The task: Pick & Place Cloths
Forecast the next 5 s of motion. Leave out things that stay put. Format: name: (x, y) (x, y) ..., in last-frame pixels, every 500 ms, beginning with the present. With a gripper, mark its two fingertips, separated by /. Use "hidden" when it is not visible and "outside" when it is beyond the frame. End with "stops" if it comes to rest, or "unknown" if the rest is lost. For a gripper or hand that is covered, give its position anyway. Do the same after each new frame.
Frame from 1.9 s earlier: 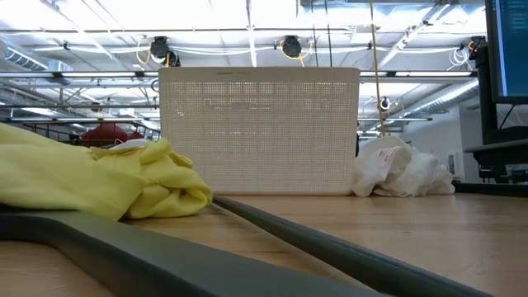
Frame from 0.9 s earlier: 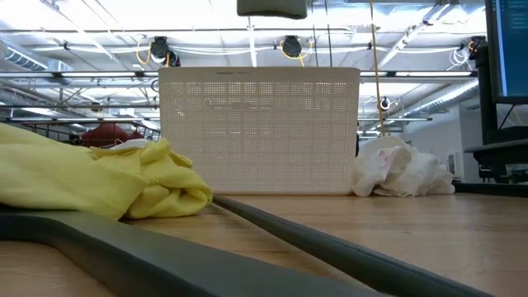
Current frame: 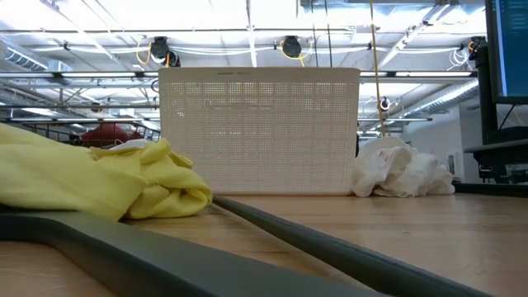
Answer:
robot's left gripper: outside outside outside outside outside outside outside outside outside outside (173, 74)/(178, 57)
robot's right gripper: outside outside outside outside outside outside outside outside outside (348, 25)/(344, 26) (353, 32)/(348, 32)

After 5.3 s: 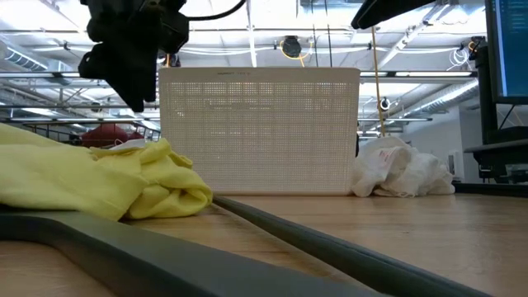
yellow cloth: (92, 175) (92, 175) (92, 175) (92, 175) (87, 174) (103, 145) (146, 85) (224, 14) (238, 18) (258, 51) (271, 73)
black clothes hanger: (194, 246) (194, 246) (194, 246) (189, 246) (162, 246) (168, 244) stops
robot's left gripper: (141, 107)/(150, 97) (140, 111)/(159, 94) (126, 132)/(161, 106) (135, 173)/(171, 159) (134, 201)/(154, 202) (163, 160)/(166, 159) (191, 60)/(194, 56) outside outside (248, 31)/(250, 29) (275, 60)/(276, 59)
robot's right gripper: (353, 32)/(348, 33) (355, 35)/(350, 35) (355, 35)/(350, 35) (355, 35)/(349, 34) (355, 35)/(349, 34) (355, 35)/(349, 35) (355, 35)/(350, 35) (355, 35)/(350, 35) (355, 35)/(350, 35) (351, 42)/(347, 40) (381, 40)/(378, 40)

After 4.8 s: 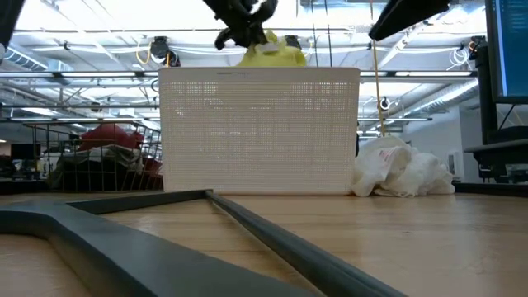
robot's left gripper: (263, 48)/(265, 47) (273, 86)/(275, 86) (275, 118)/(276, 118) (270, 126)/(275, 125) (266, 105)/(280, 99) (250, 13)/outside outside outside stops
robot's right gripper: (368, 43)/(365, 42) (390, 34)/(388, 35) (389, 41)/(389, 41) (399, 64)/(401, 63) (402, 78)/(406, 75) (401, 92)/(408, 87) (399, 130)/(406, 126) (406, 157)/(417, 153) (408, 182)/(429, 181) (435, 201)/(451, 201) (448, 207)/(451, 208)

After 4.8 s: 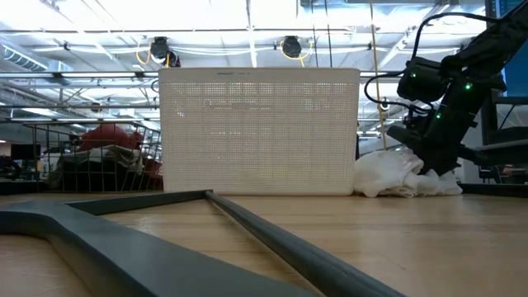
white cloth: (402, 175) (406, 173) (402, 162) (398, 99) (363, 71) (328, 42) (296, 24) (277, 46) (258, 67) hidden hidden
robot's left gripper: outside outside outside outside outside outside outside (152, 11)/outside (134, 21)/outside (135, 38)/(121, 8) (141, 55)/(128, 25)
robot's right gripper: (451, 210)/(457, 210) (427, 186)/(430, 187) (408, 143)/(411, 144) (393, 71)/(395, 73) (385, 6)/(386, 8) outside outside outside (269, 40)/(270, 42) (277, 80)/(278, 81) (279, 103)/(281, 104)

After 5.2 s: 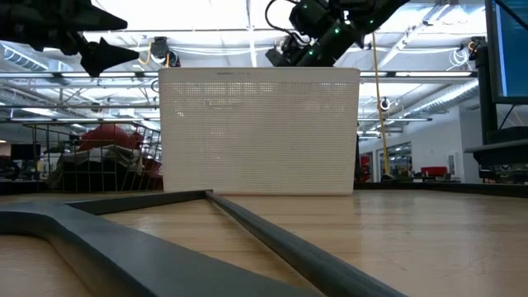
robot's left gripper: (141, 55)/(128, 26) (138, 61)/(123, 32) (136, 67)/(119, 38) (136, 66)/(119, 37) (136, 66)/(119, 37) (138, 68)/(121, 39) (143, 87)/(125, 59) (142, 94)/(124, 66) (141, 100)/(123, 73) stops
robot's right gripper: (274, 111)/(277, 112) (269, 101)/(278, 106) (293, 40)/(299, 47) (337, 17)/(337, 18) (376, 26)/(376, 26) (399, 43)/(399, 43) (408, 70)/(408, 70) (403, 91)/(403, 91) (403, 99)/(403, 99) stops

